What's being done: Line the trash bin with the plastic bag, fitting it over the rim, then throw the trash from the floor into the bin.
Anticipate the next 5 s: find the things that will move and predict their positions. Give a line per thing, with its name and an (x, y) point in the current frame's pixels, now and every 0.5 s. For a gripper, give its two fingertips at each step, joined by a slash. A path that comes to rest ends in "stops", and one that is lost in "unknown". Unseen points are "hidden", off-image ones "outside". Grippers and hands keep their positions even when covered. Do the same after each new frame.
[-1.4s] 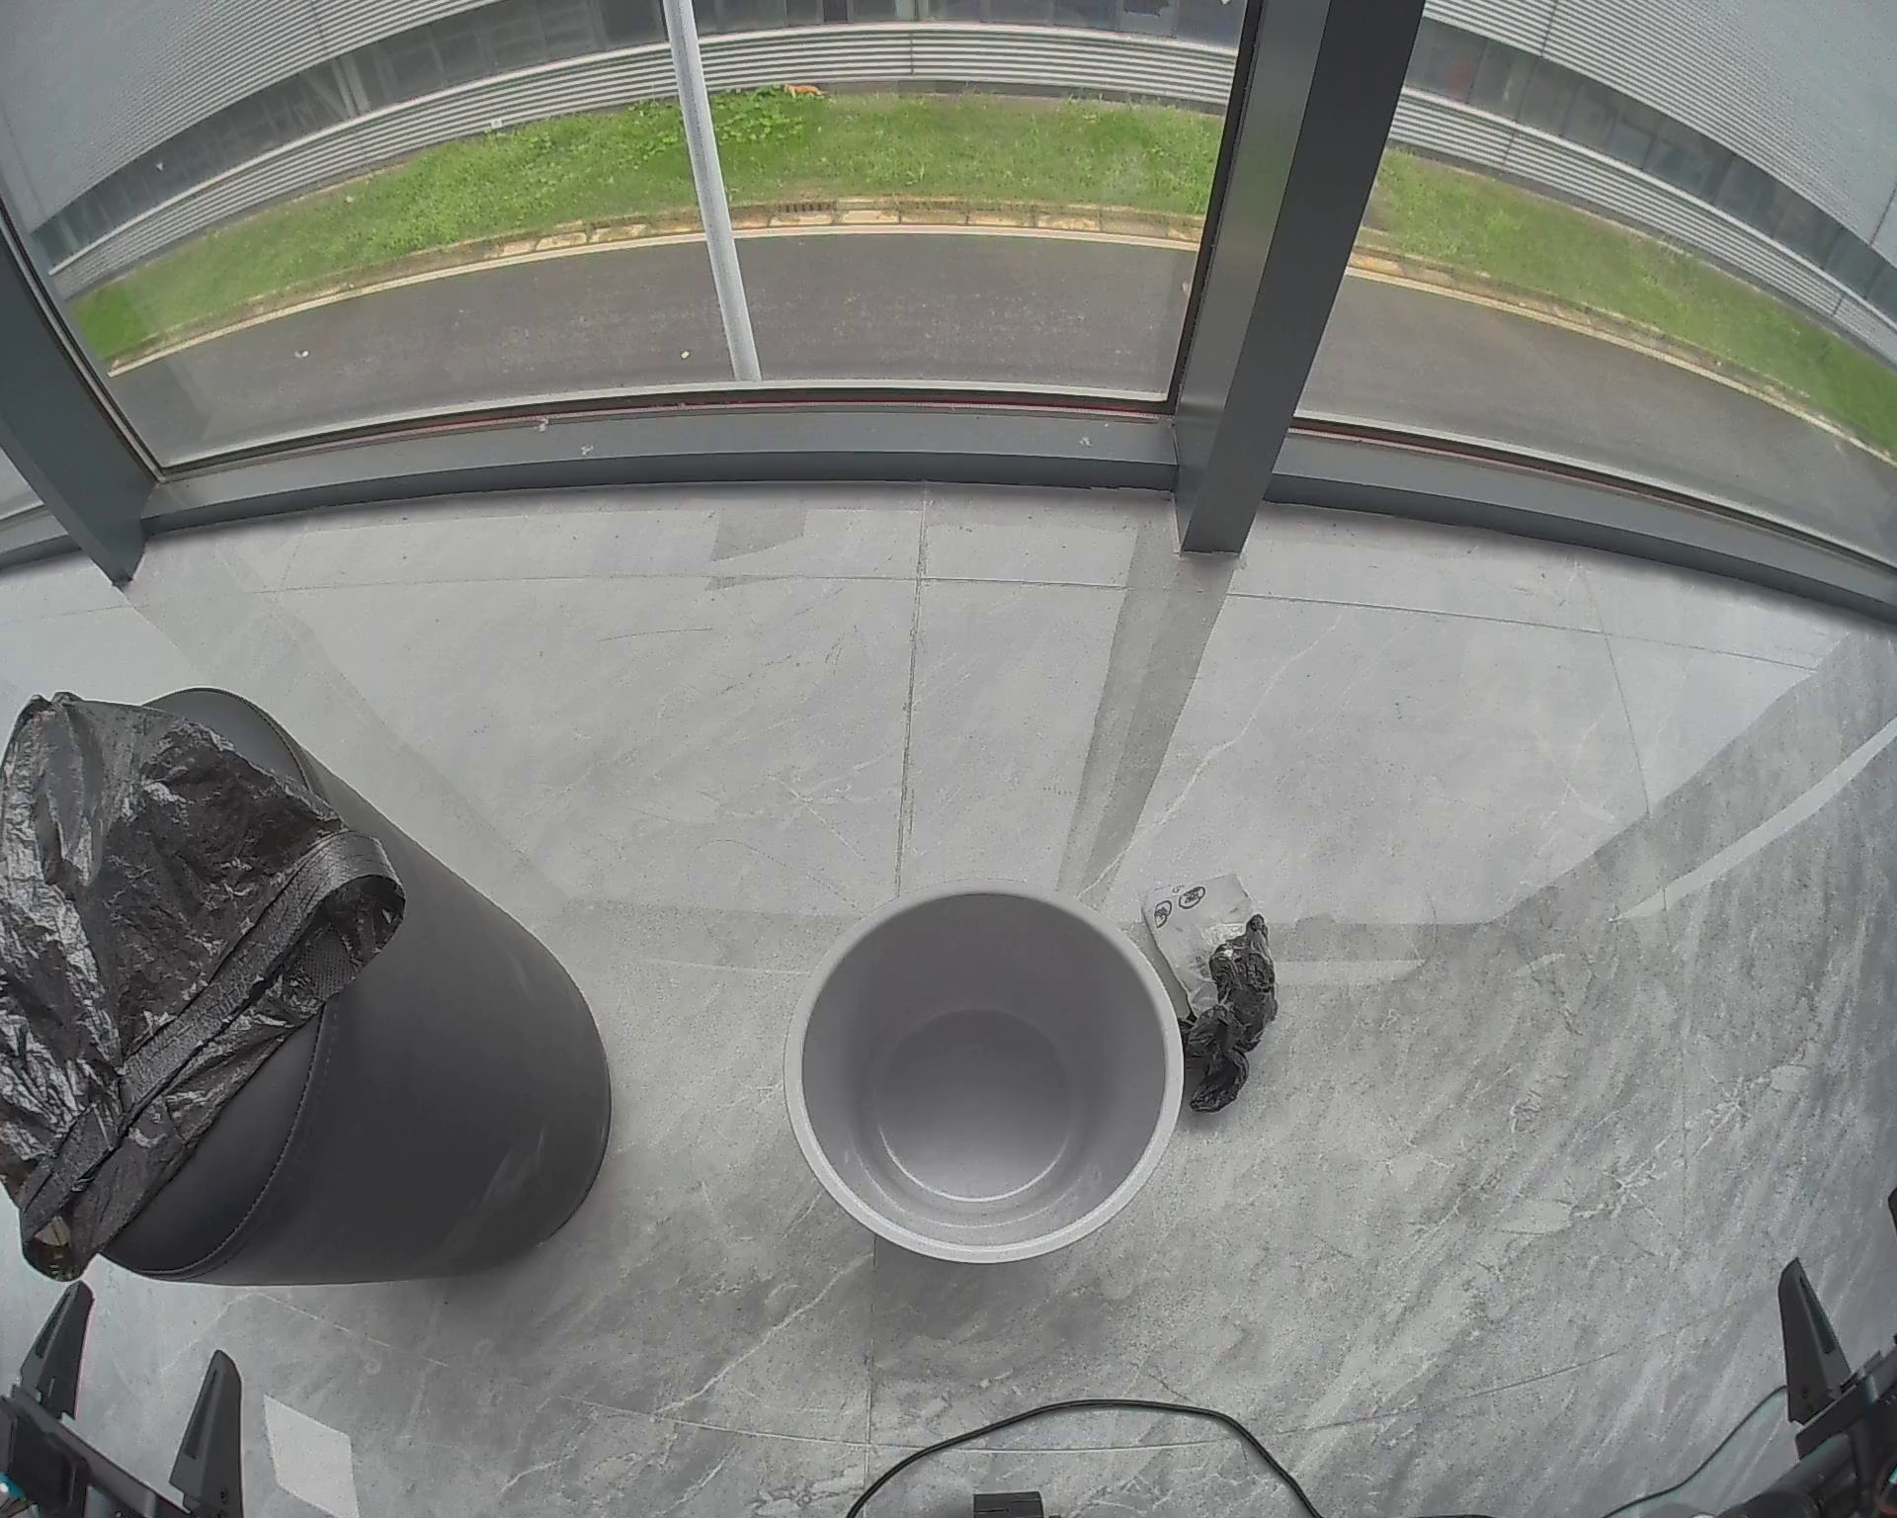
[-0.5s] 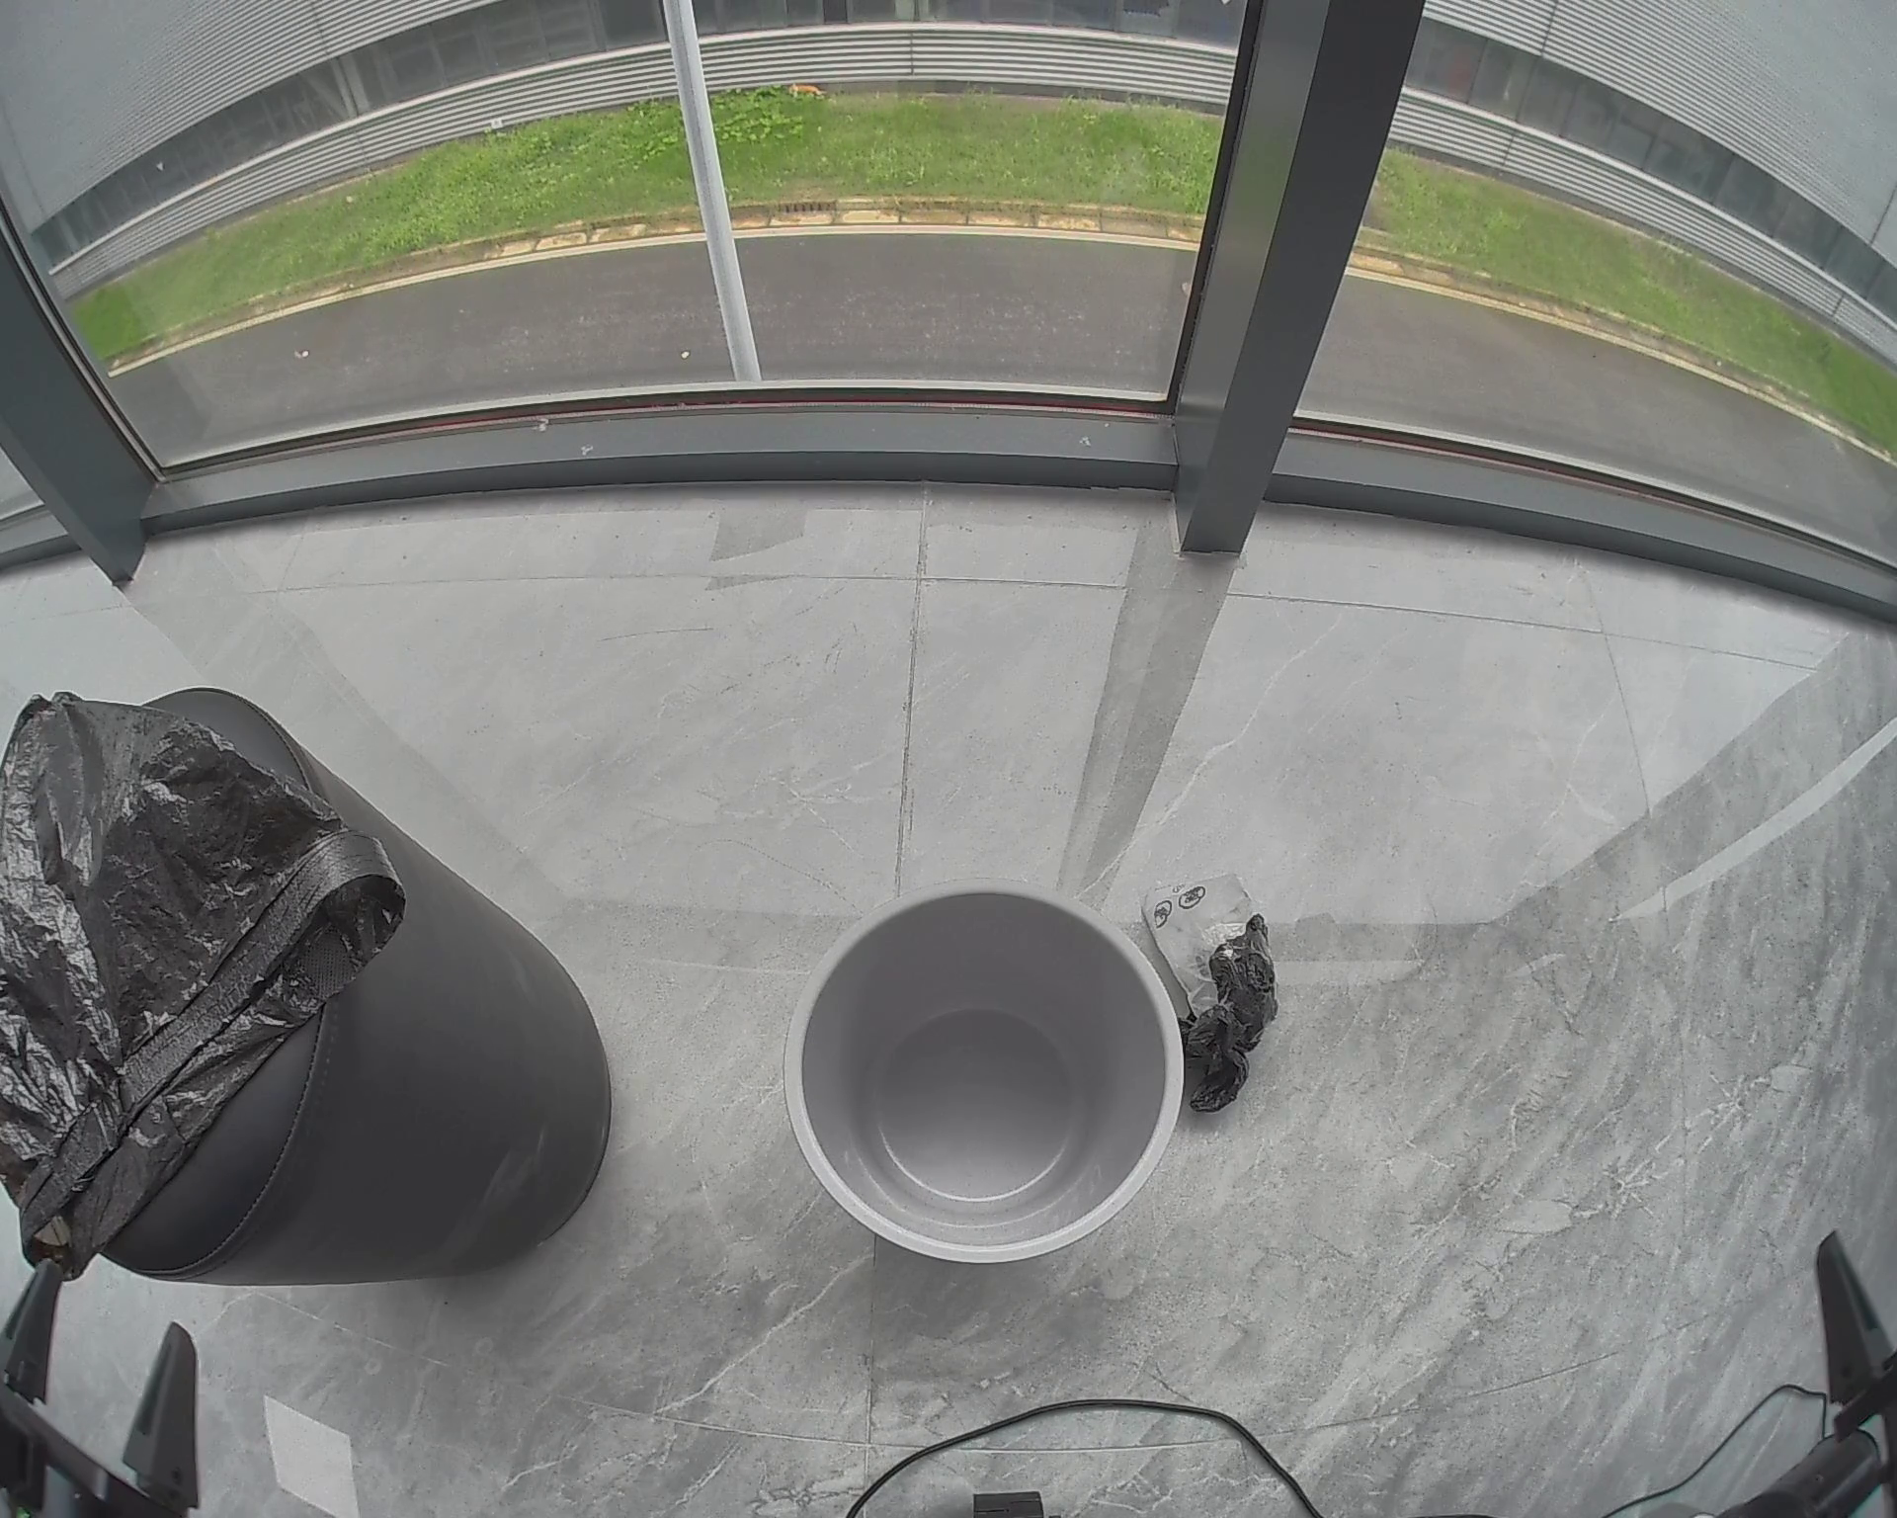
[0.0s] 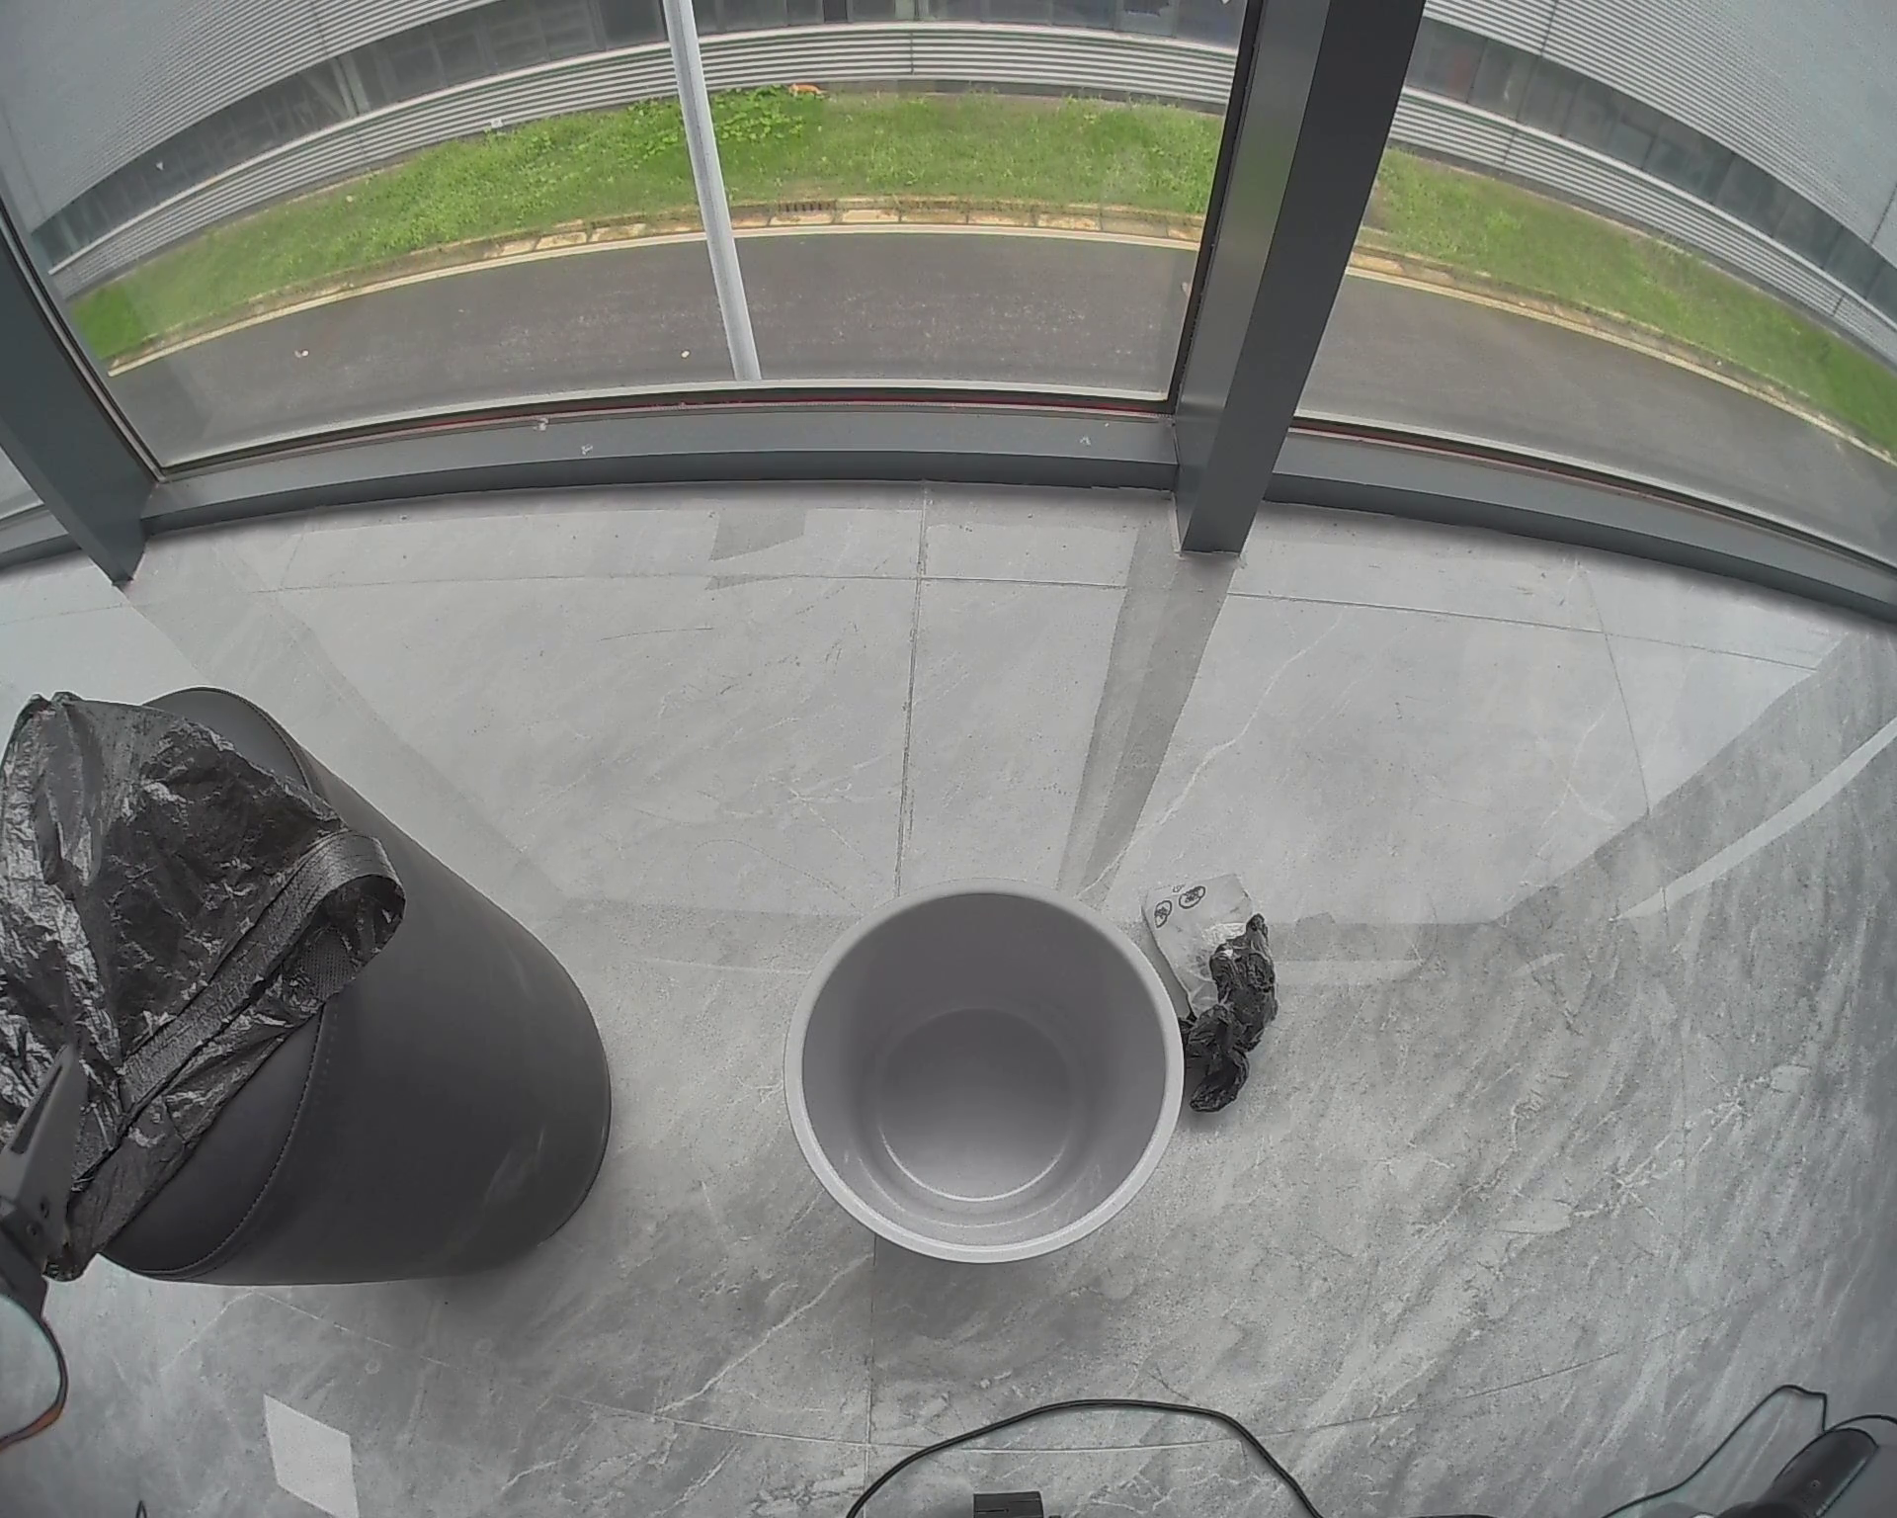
black plastic bag: (166, 940) (166, 940) (166, 940) (166, 940) (168, 940) (169, 940) (169, 940) (169, 940) (169, 937) (166, 937) (172, 777)
robot's left gripper: outside/(73, 1036) (26, 973)/(184, 1059) (36, 922)/(191, 1053) (84, 878)/(245, 1009) (147, 785)/(313, 892) (188, 805)/(351, 918) (197, 800)/(365, 907) (223, 777)/(388, 876) (208, 742)/(375, 828) (295, 776)/(301, 779) (248, 523)/(256, 523)
robot's right gripper: outside (1689, 645)/(1770, 688) (1619, 710)/(1715, 740) (1612, 719)/(1709, 748) (1598, 735)/(1698, 761) stops

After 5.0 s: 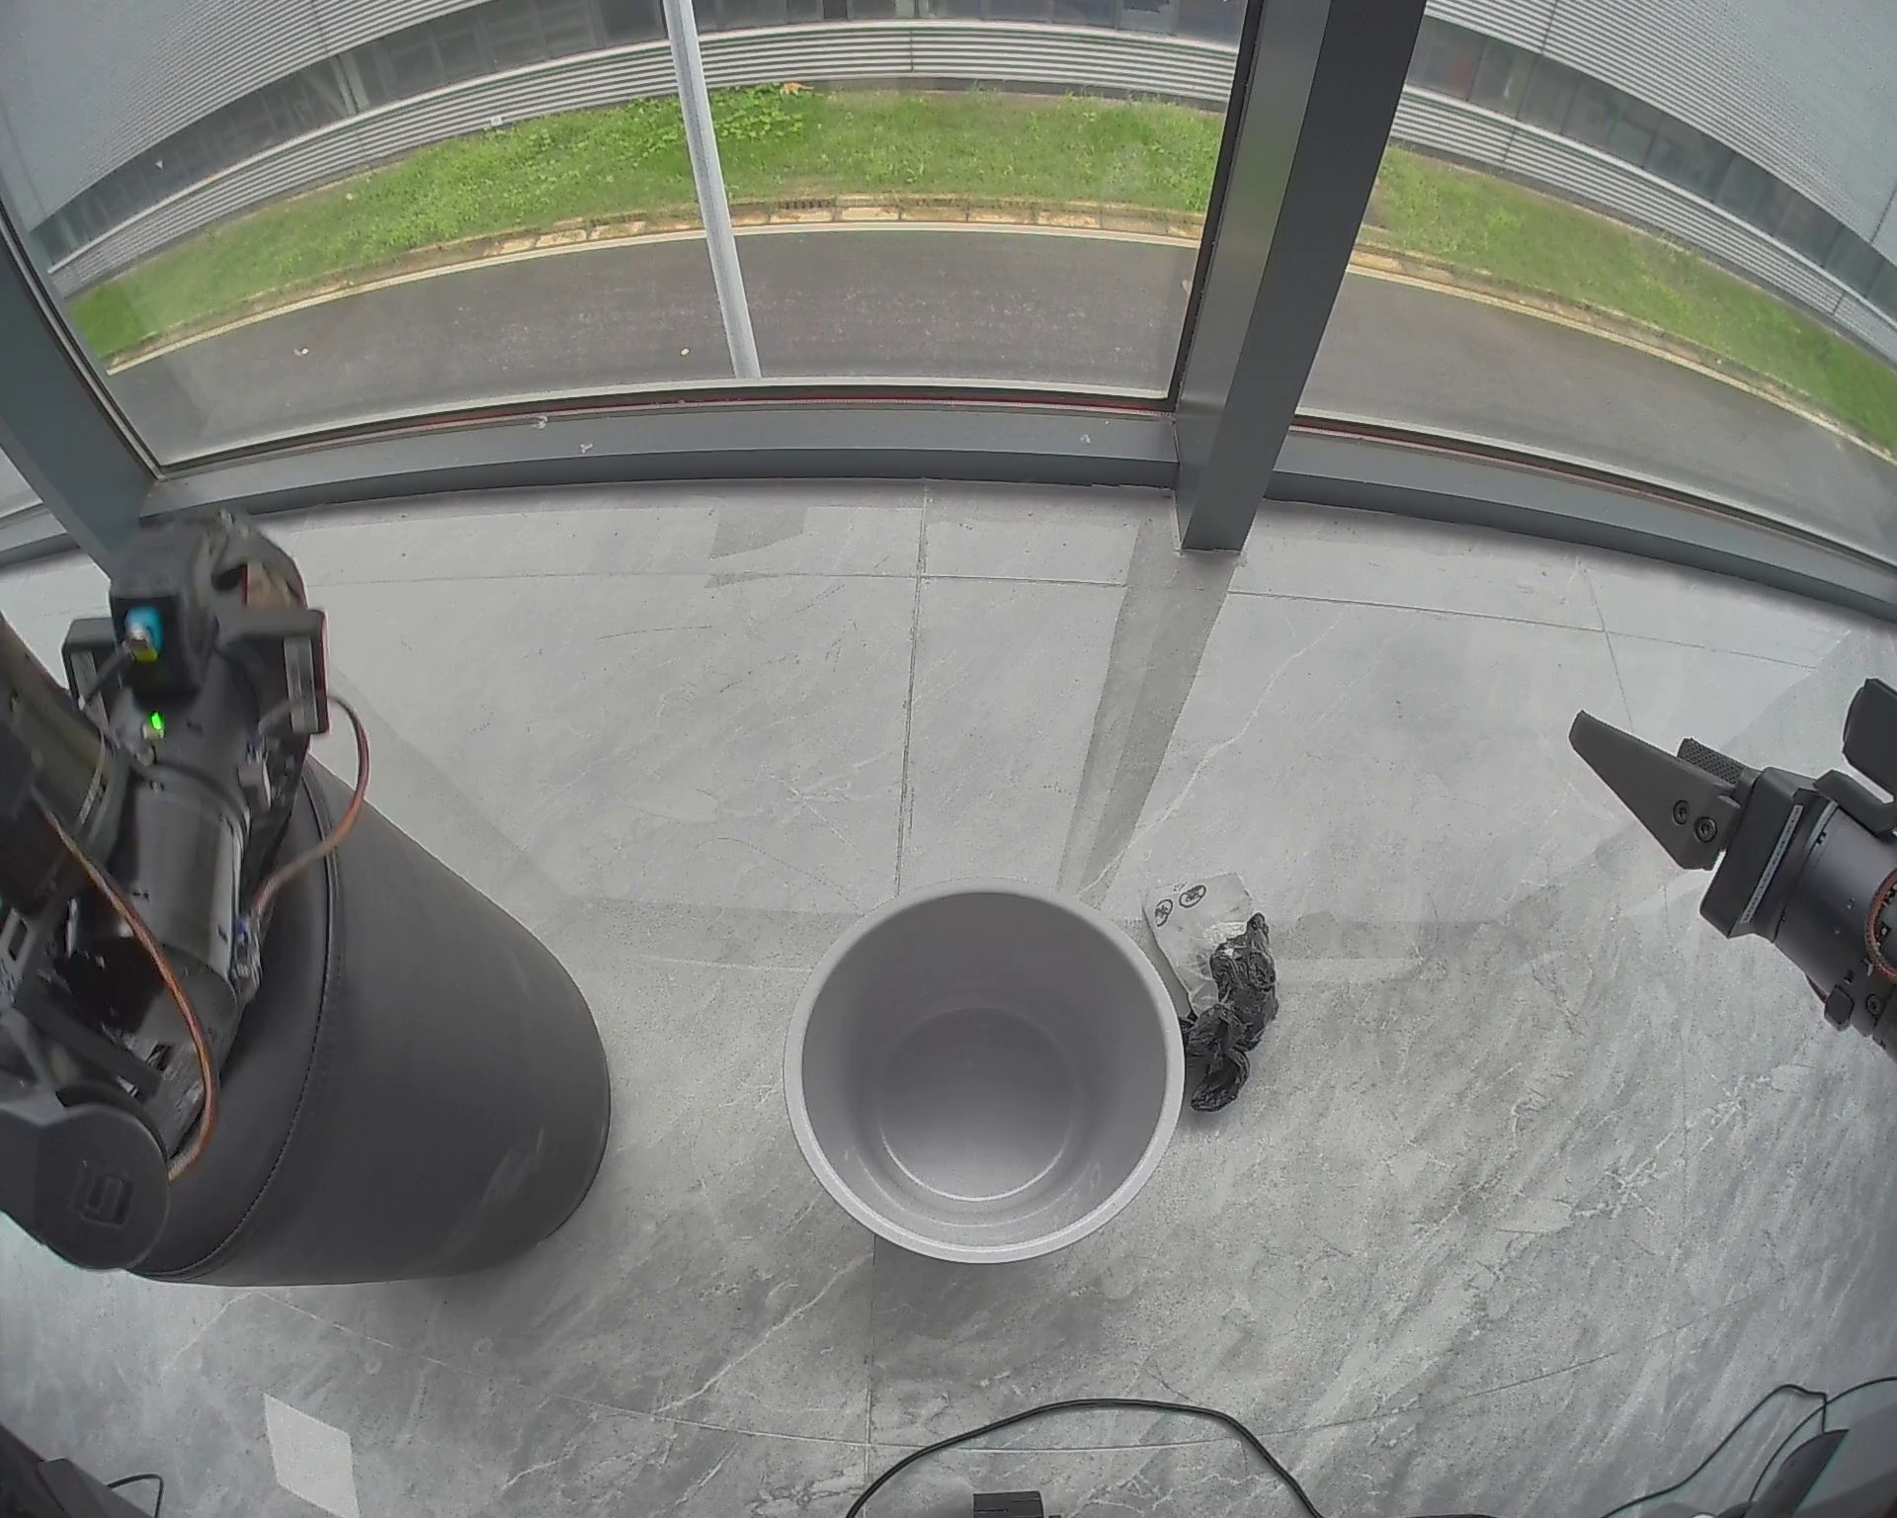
black plastic bag: (172, 777) (324, 681) (477, 586) (628, 507) (587, 457) (587, 474) (630, 465) (585, 452) (569, 466) (554, 483) (539, 500)
robot's left gripper: (248, 523)/(256, 523) (362, 444)/(369, 439) (420, 212)/(426, 201) (514, 104)/(519, 90) (533, 91)/(537, 75) (572, 108)/(577, 90) (596, 71)/(600, 49) (564, 75)/(568, 53) (589, 119)/(593, 96) (541, 95)/(543, 71) (534, 96)/(537, 72)
robot's right gripper: (1590, 746)/(1689, 769) (1526, 805)/(1627, 803) (1255, 796)/(1383, 791) (1048, 910)/(1209, 873) (858, 1010)/(1036, 957) (753, 1115)/(937, 1043) (731, 1068)/(919, 1010) (761, 1023)/(957, 965) (791, 928)/(999, 887) (741, 919)/(951, 872) (830, 905)/(839, 903)

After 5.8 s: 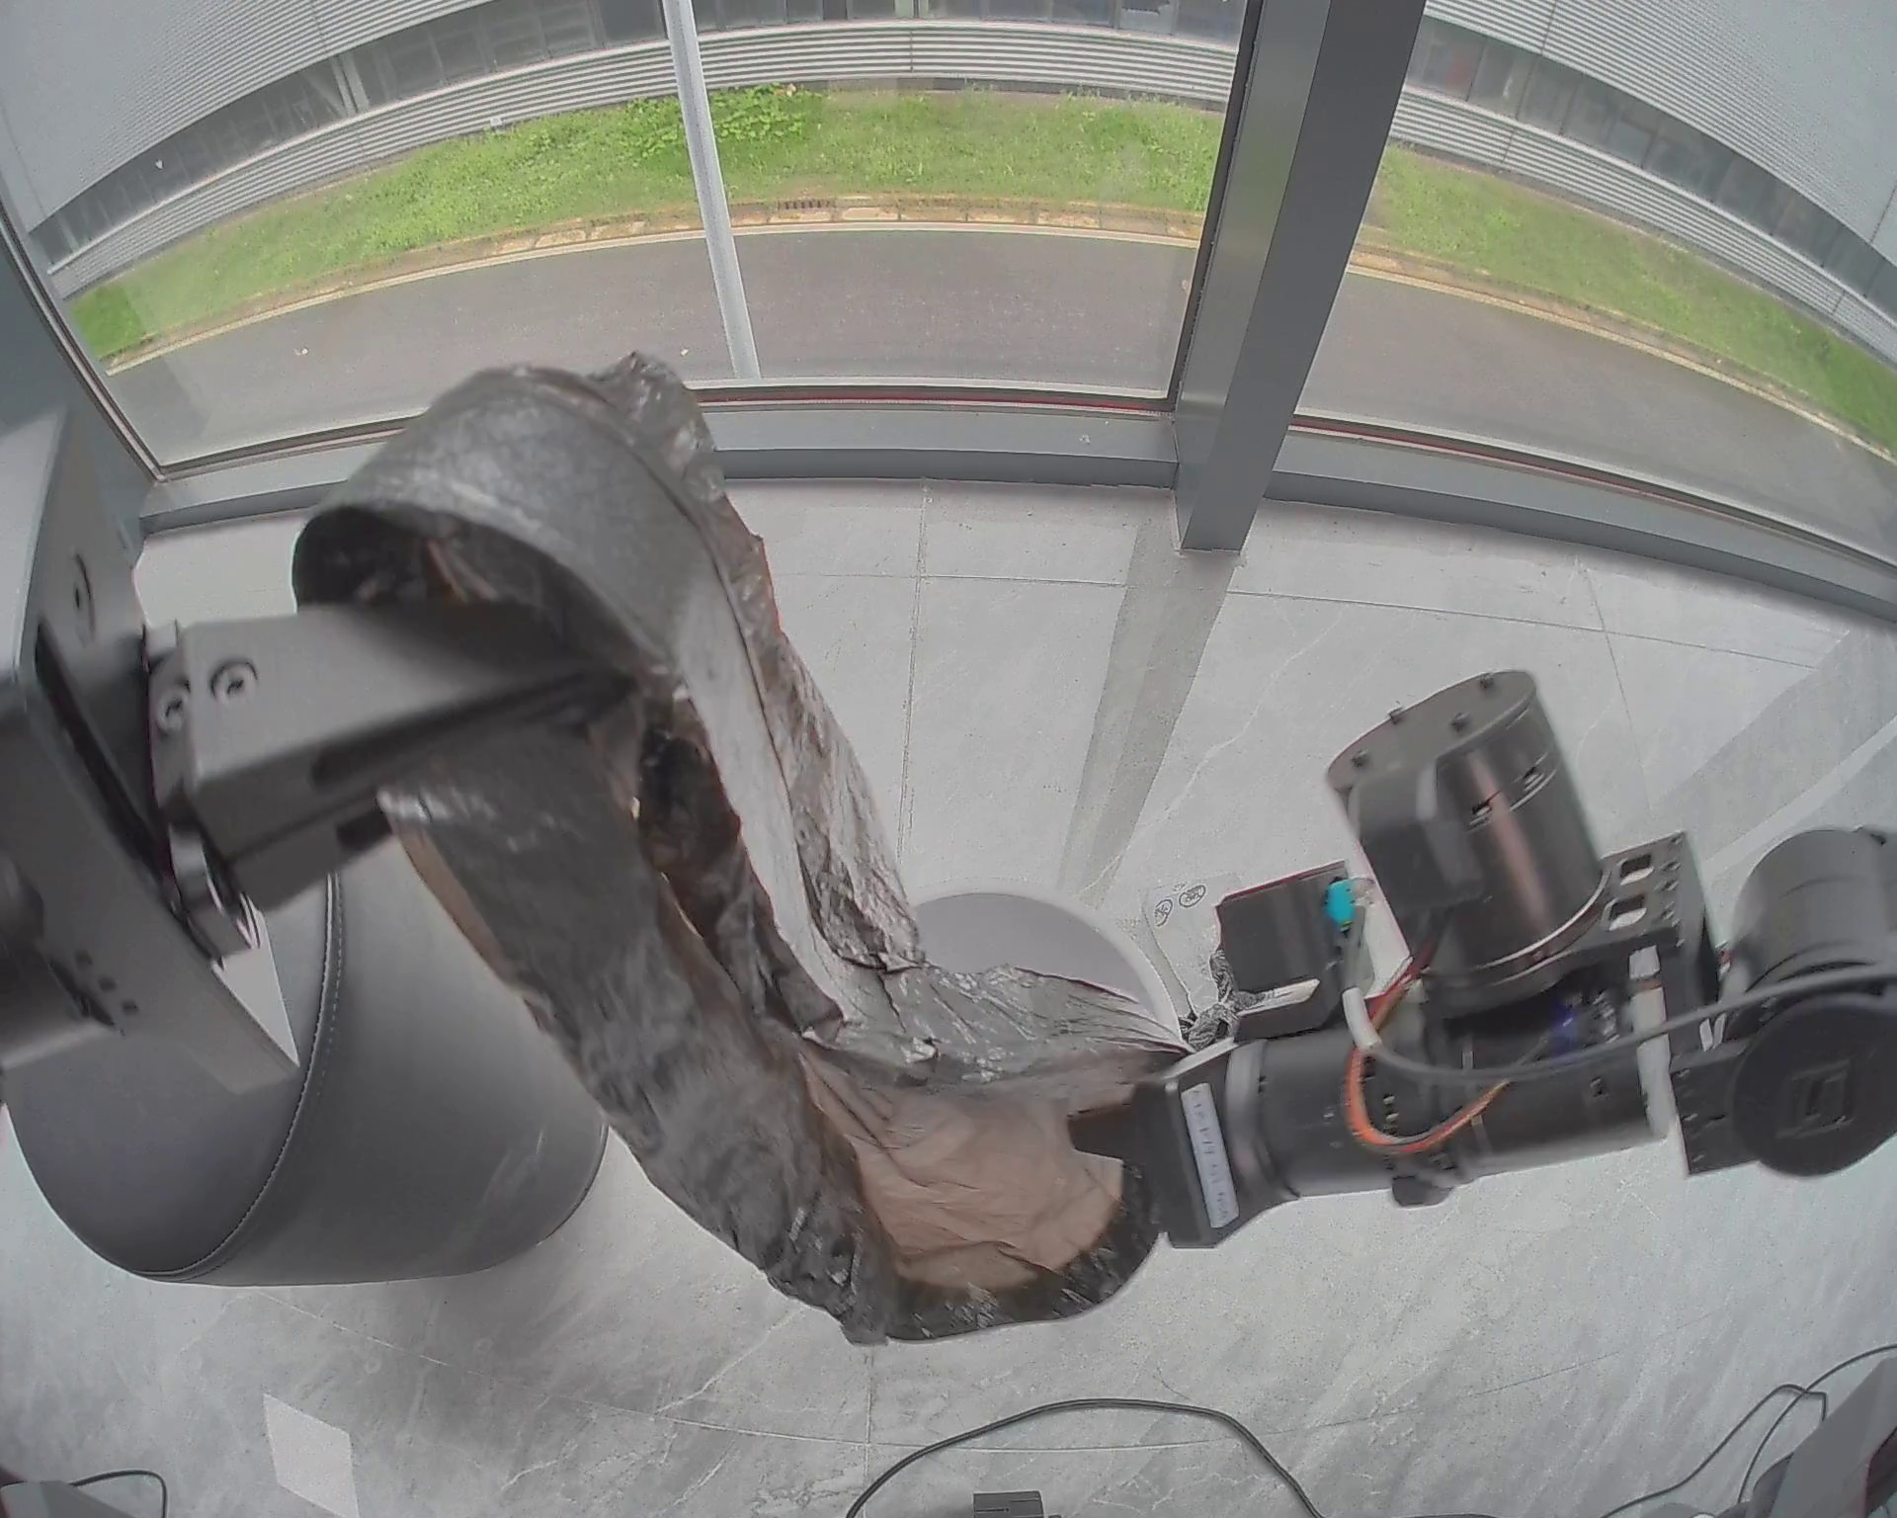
black plastic bag: (714, 875) (960, 1074) (1098, 1184) (1077, 1200) (1059, 1135) (1014, 1074) (1001, 1080) (999, 1084) (996, 1088) (998, 1081) (975, 1079)
robot's left gripper: (670, 613)/(672, 595) (888, 1079)/(892, 1073) (985, 1291)/(991, 1289) (1001, 1314)/(1007, 1312) (988, 1228)/(993, 1225) (901, 1130)/(905, 1127) (865, 1093)/(869, 1090) (837, 1120)/(842, 1117) (807, 1081)/(811, 1078) (793, 1057)/(796, 1055) (775, 1061)/(779, 1058)
robot's right gripper: (1079, 1139)/(1087, 1135) (1298, 1119)/(1304, 1117) (1341, 1230)/(1346, 1225) (1254, 1221)/(1260, 1218) (1201, 1132)/(1207, 1130) (1096, 1062)/(1102, 1061) (1067, 1077)/(1073, 1076) (1117, 1109)/(1122, 1108) (1158, 1054)/(1163, 1053) (1181, 1027)/(1186, 1026) (1082, 1035)/(1088, 1035)

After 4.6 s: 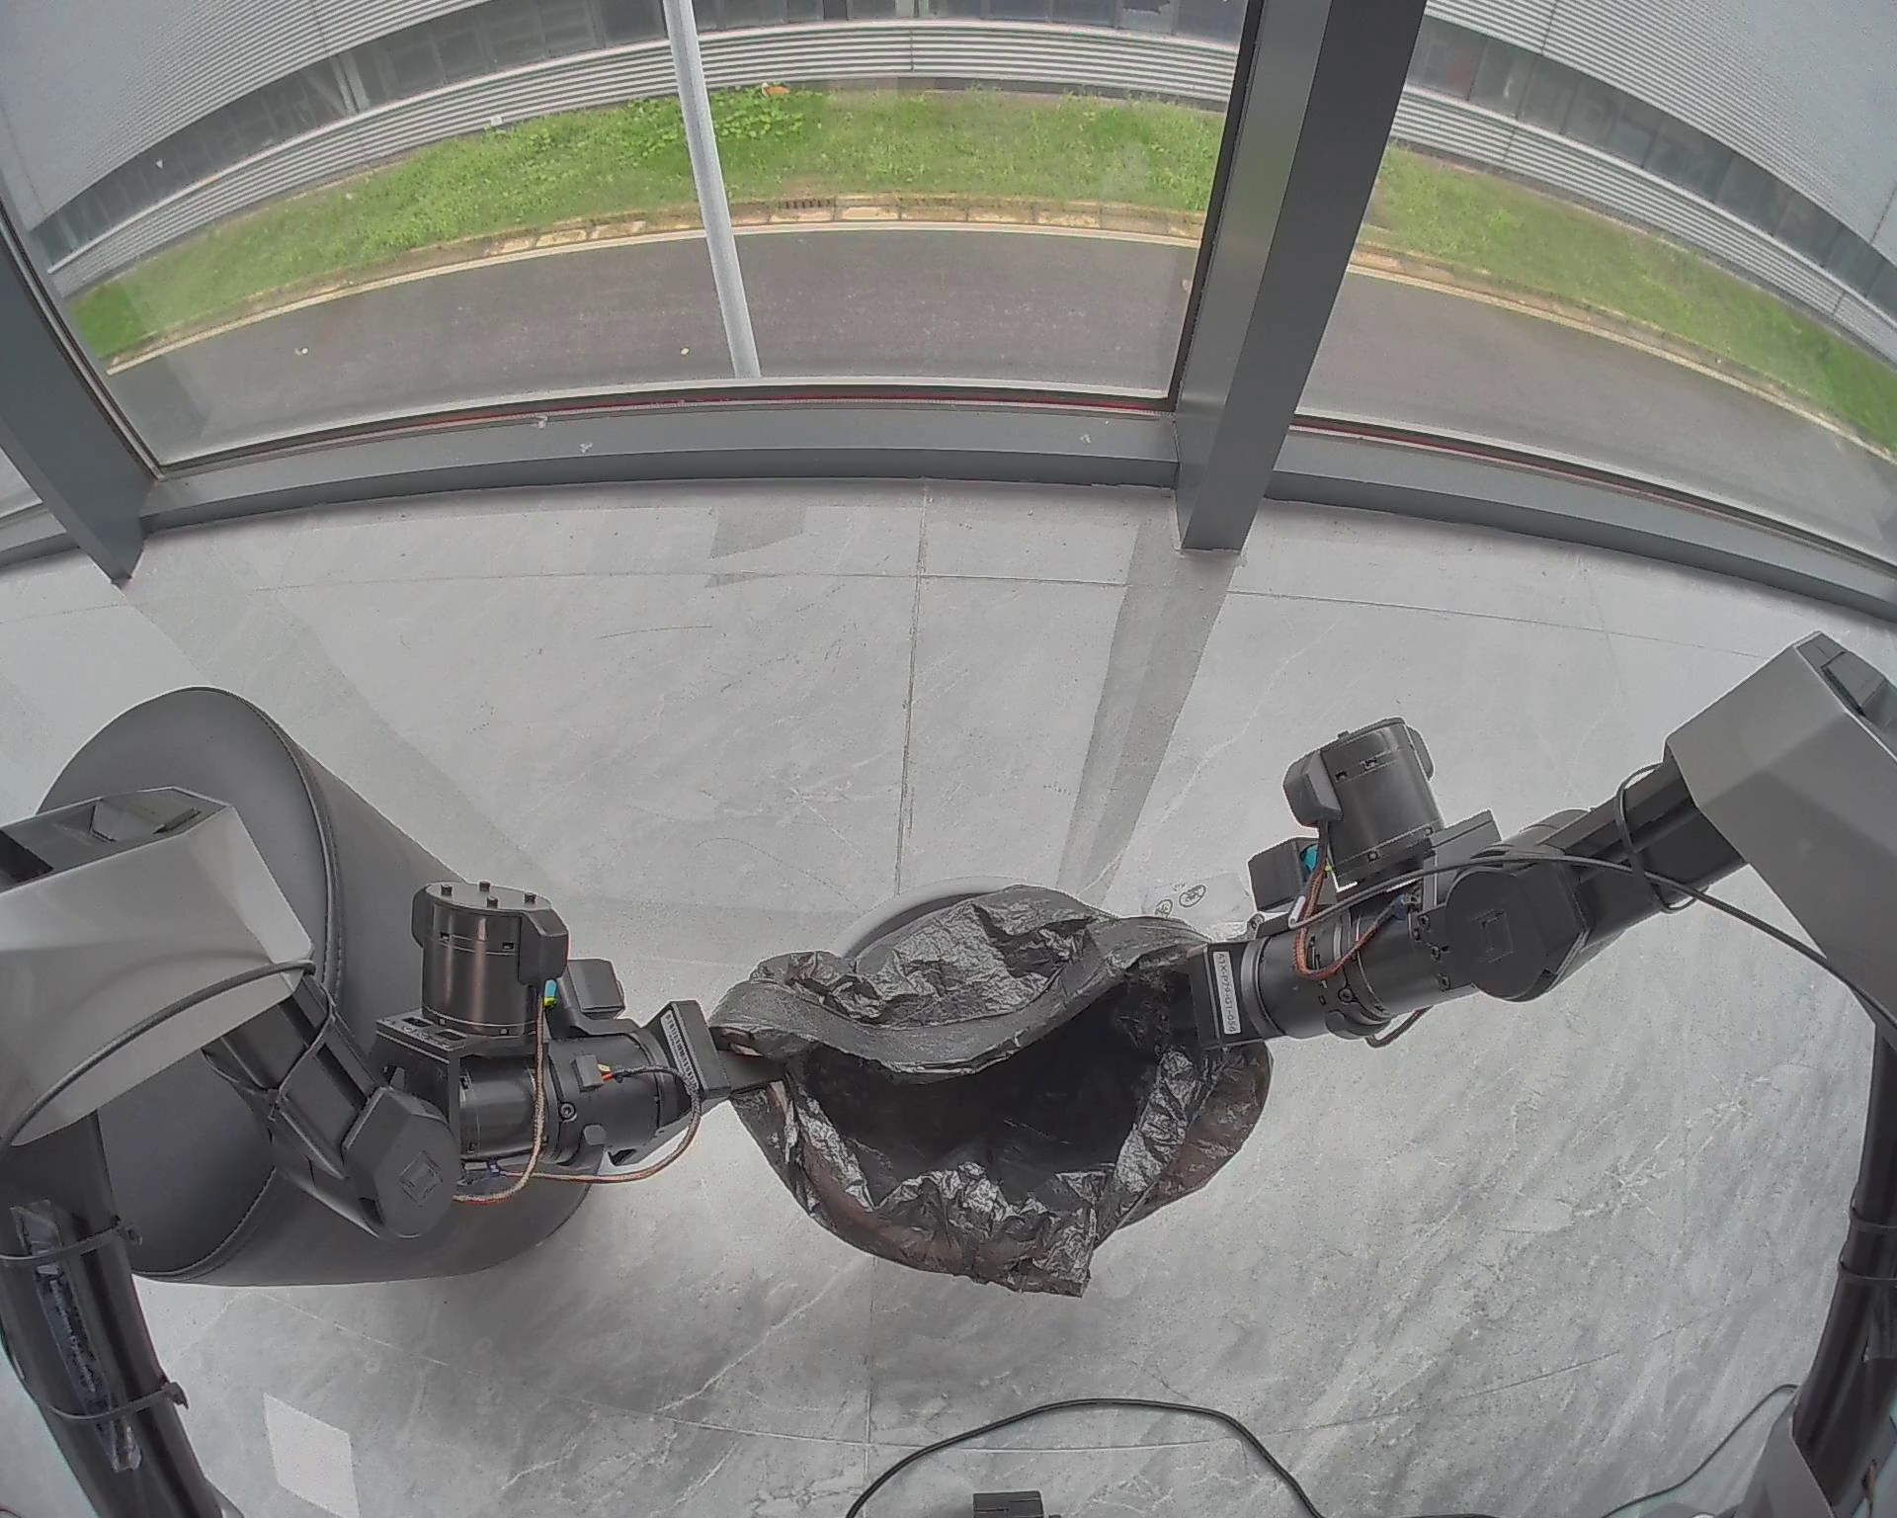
black plastic bag: (999, 1079) (969, 1079) (963, 1084) (957, 1089) (952, 1094) (973, 1092) stops
robot's right gripper: (1180, 1026)/(1186, 1026) (1049, 1040)/(1055, 1039) (1008, 1027)/(1014, 1026) (1015, 1055)/(1020, 1055) (1034, 1046)/(1039, 1045) (1138, 1049)/(1143, 1048) (1171, 1053)/(1193, 1050) (1148, 1057)/(1258, 1041) (1152, 1029)/(1262, 1017) (1082, 1046)/(1198, 1026) (1134, 1037)/(1139, 1036)

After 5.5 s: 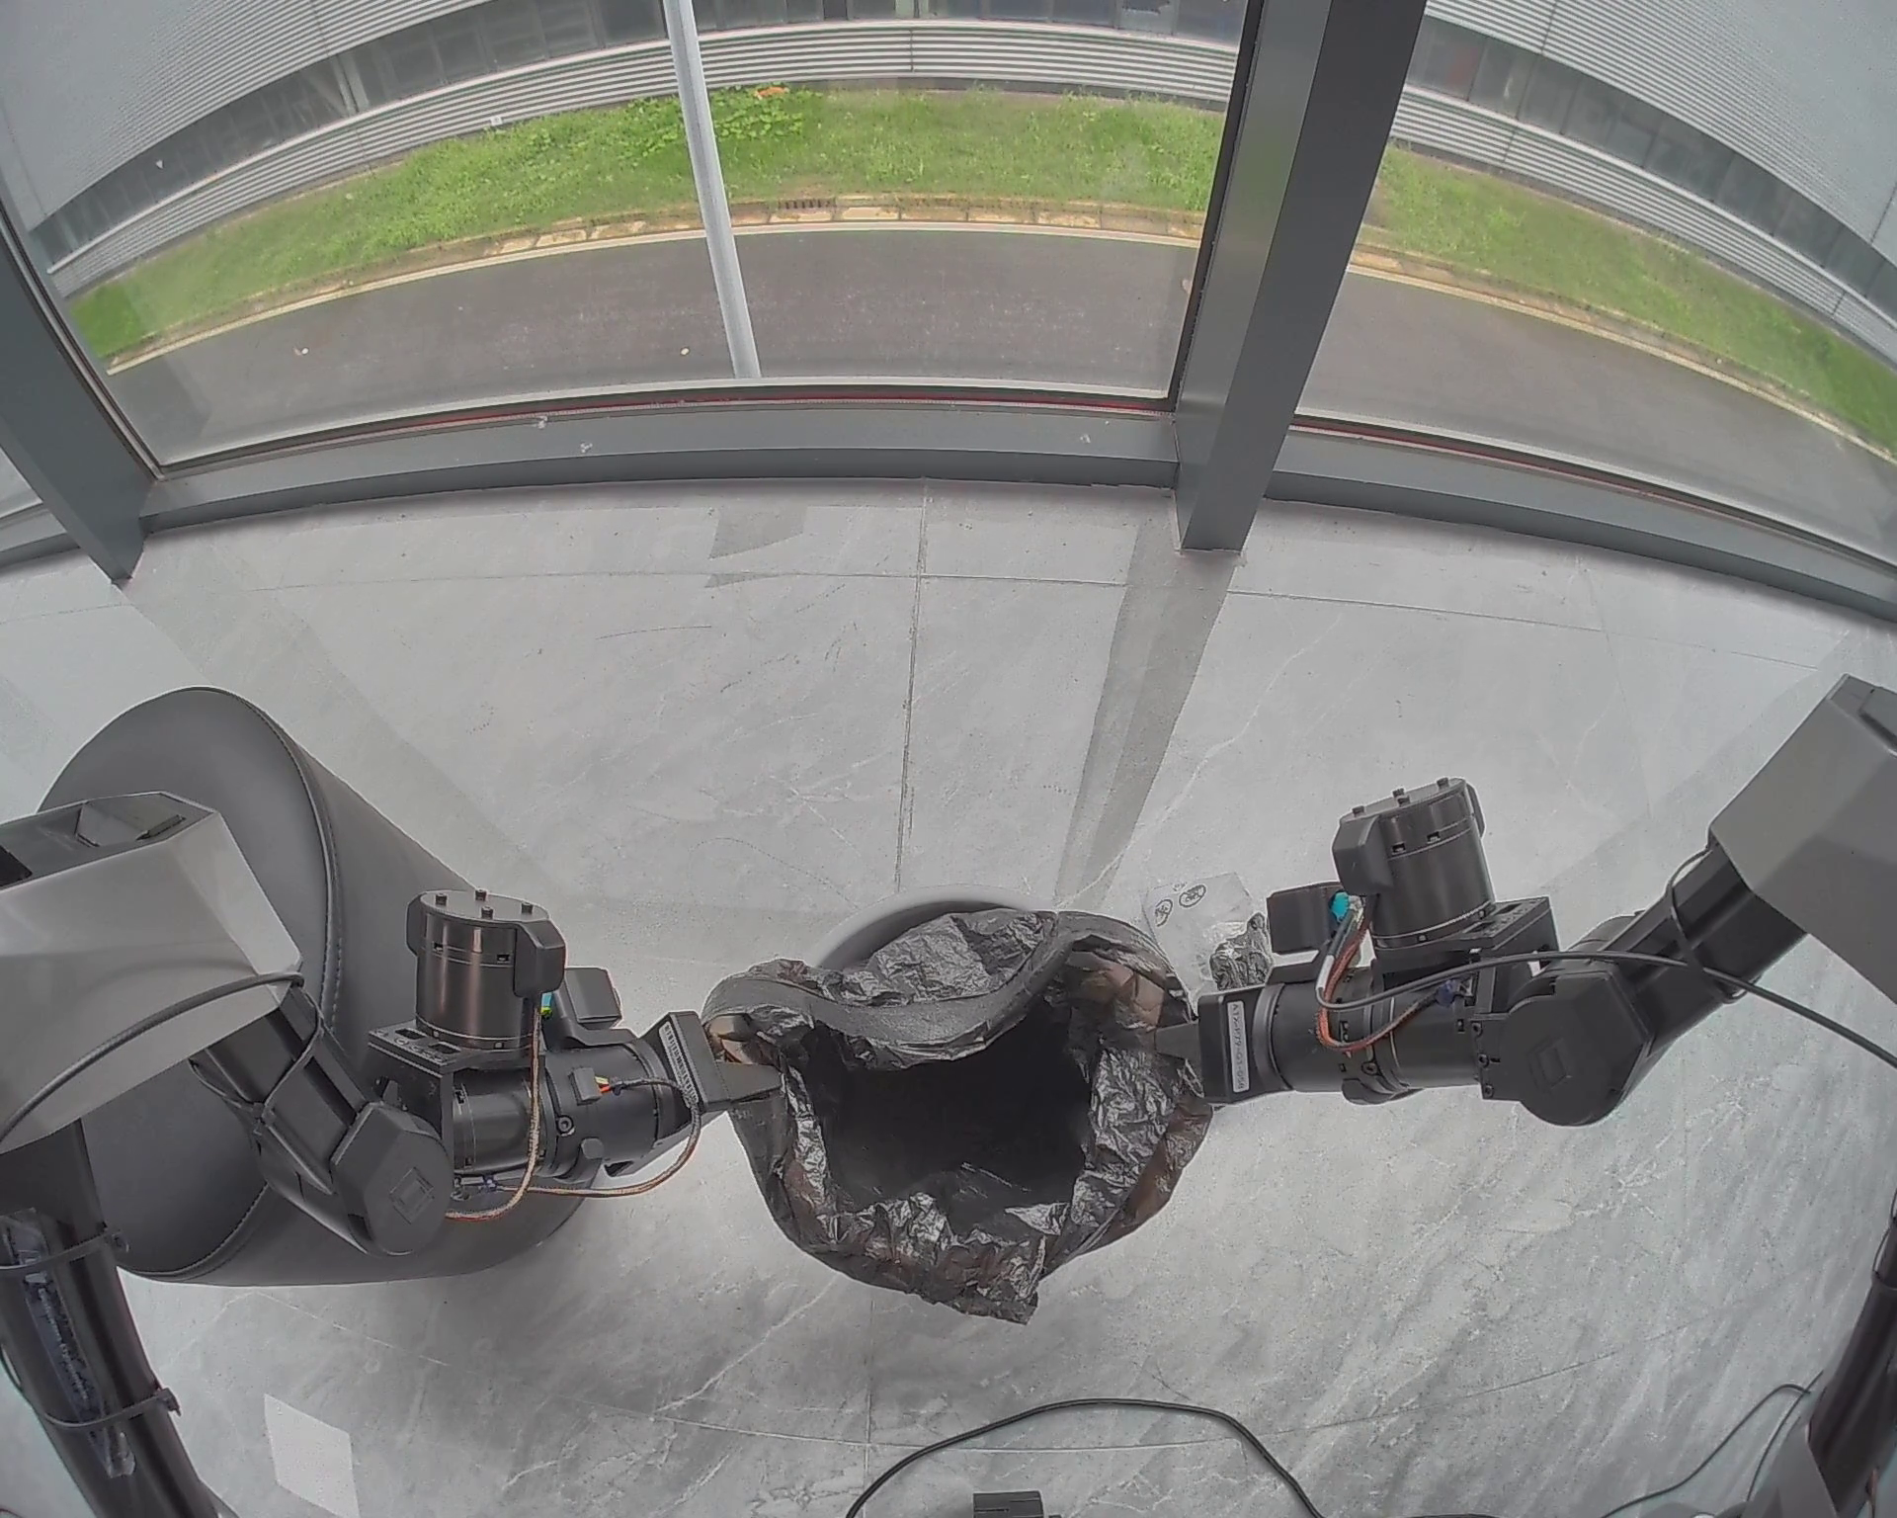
robot's right gripper: (1165, 1045)/(1170, 1045) (1225, 1073)/(1230, 1072) (1235, 1081)/(1240, 1080) (1219, 1074)/(1224, 1072) (1164, 1065)/(1278, 1045) (1102, 1005)/(1223, 979) (976, 1096)/(1103, 1059) (923, 1144)/(1051, 1099) (907, 1135)/(1030, 1095) (896, 1138)/(1016, 1100) (914, 1184)/(1032, 1140)

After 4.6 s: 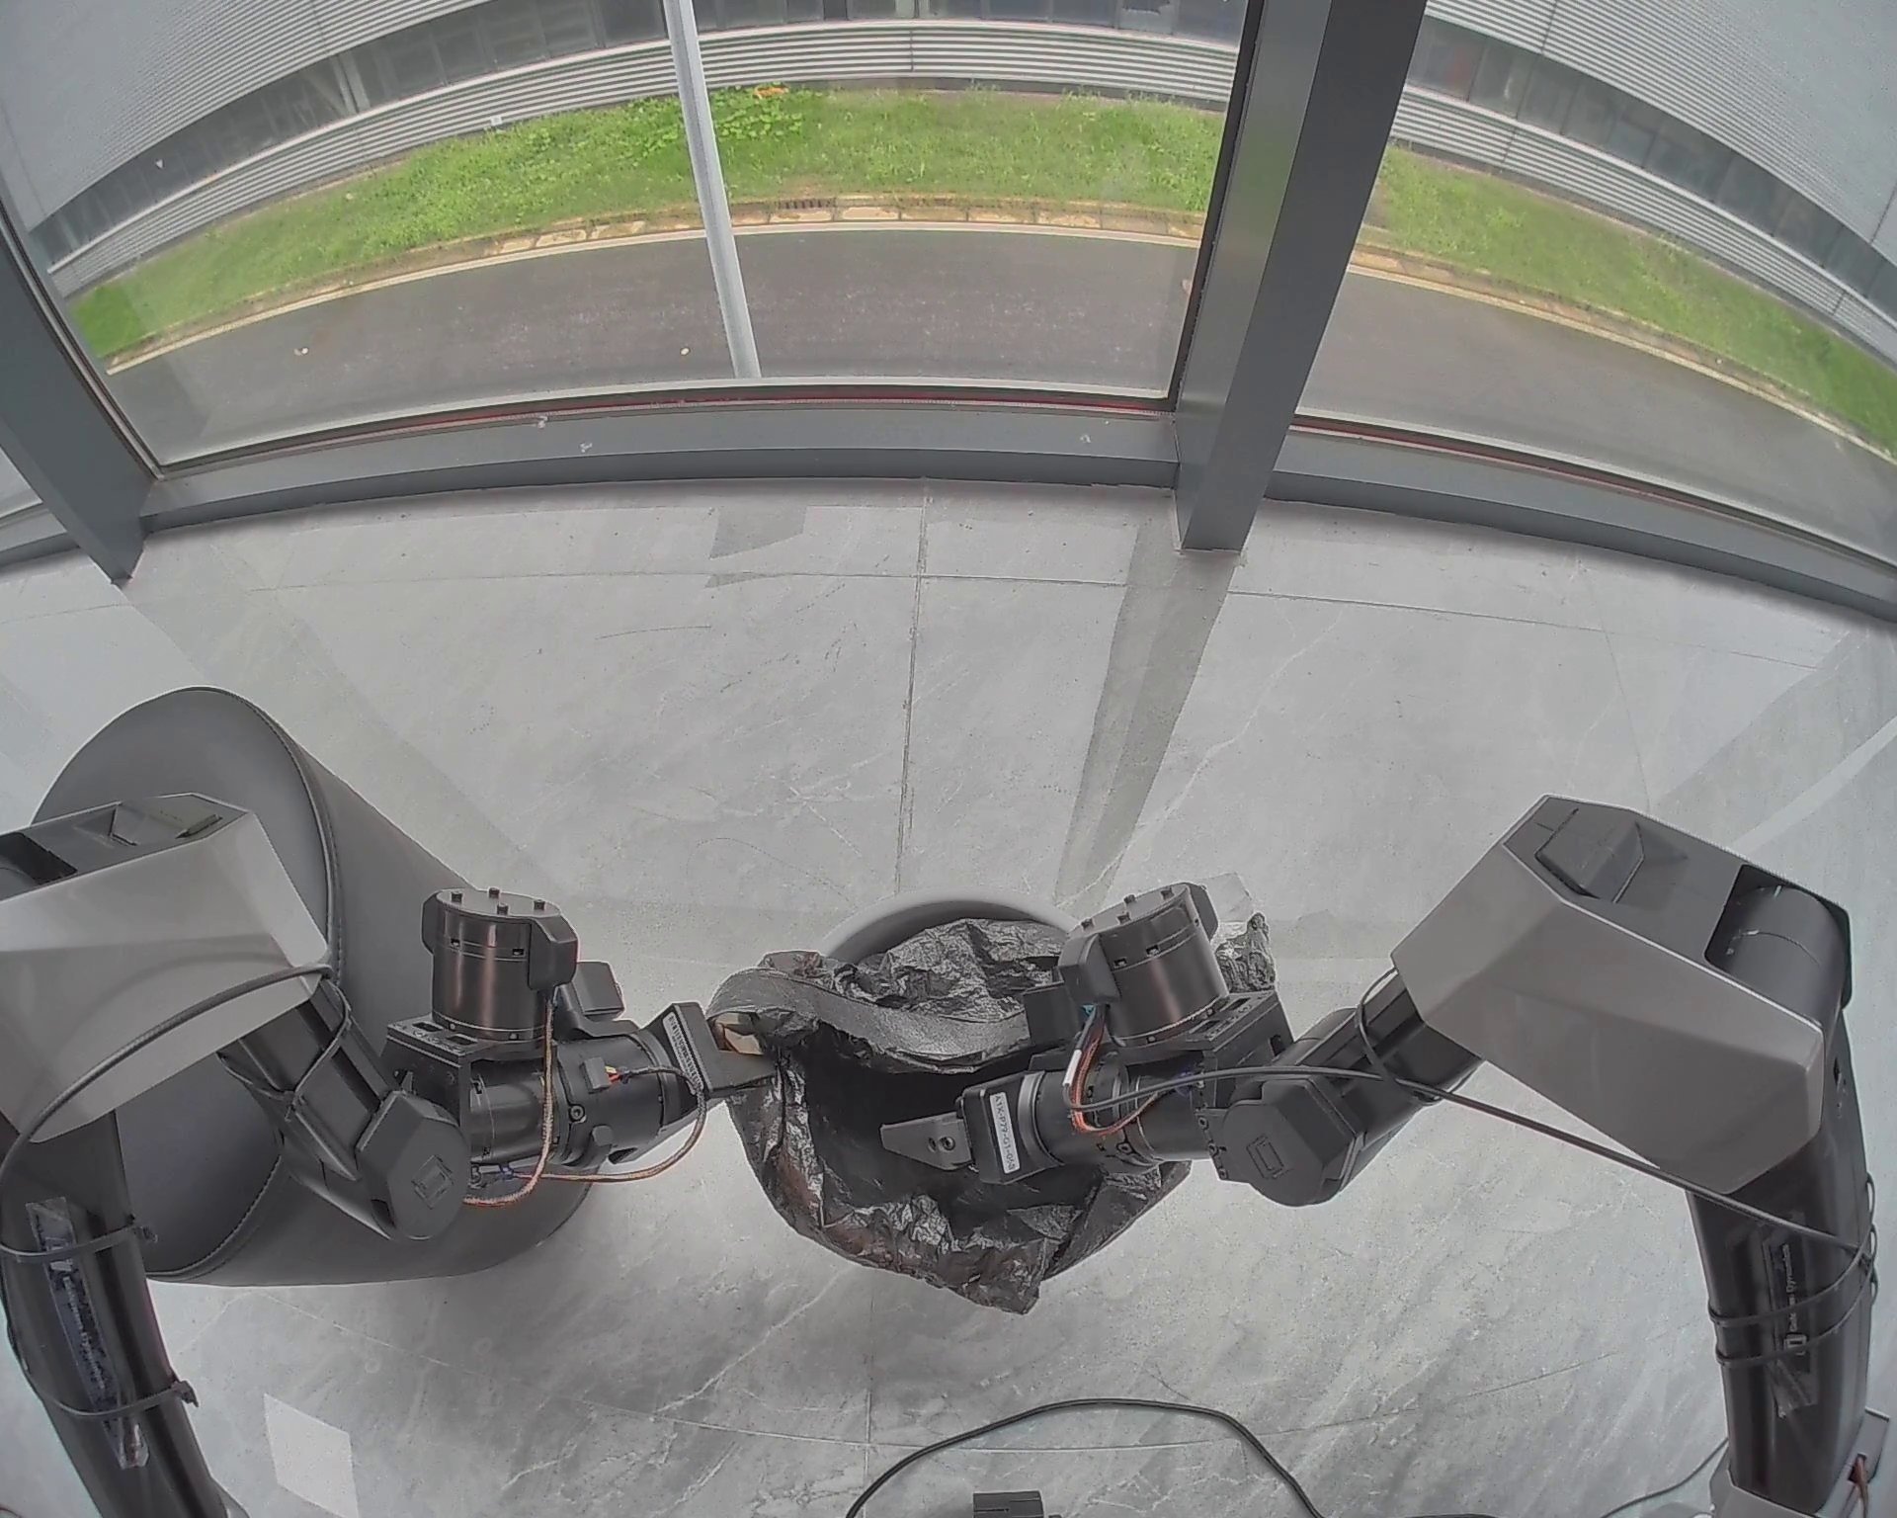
robot's left gripper: (775, 1054)/(779, 1052) (776, 1058)/(780, 1055) (776, 1059)/(780, 1056) (782, 1059)/(786, 1057) (794, 1048)/(798, 1045) (790, 1034)/(794, 1032) (787, 1030)/(791, 1027) stops
robot's right gripper: (895, 1139)/(1014, 1102) (918, 1191)/(1036, 1145) (941, 1220)/(1058, 1167) (945, 1198)/(1065, 1144) (910, 1127)/(1051, 1064) (929, 1129)/(1078, 1028) (920, 1112)/(1055, 1003) (923, 1102)/(1050, 1004) (949, 1088)/(1052, 1010) (1008, 1040)/(1013, 1037) (1071, 912)/(1078, 908)

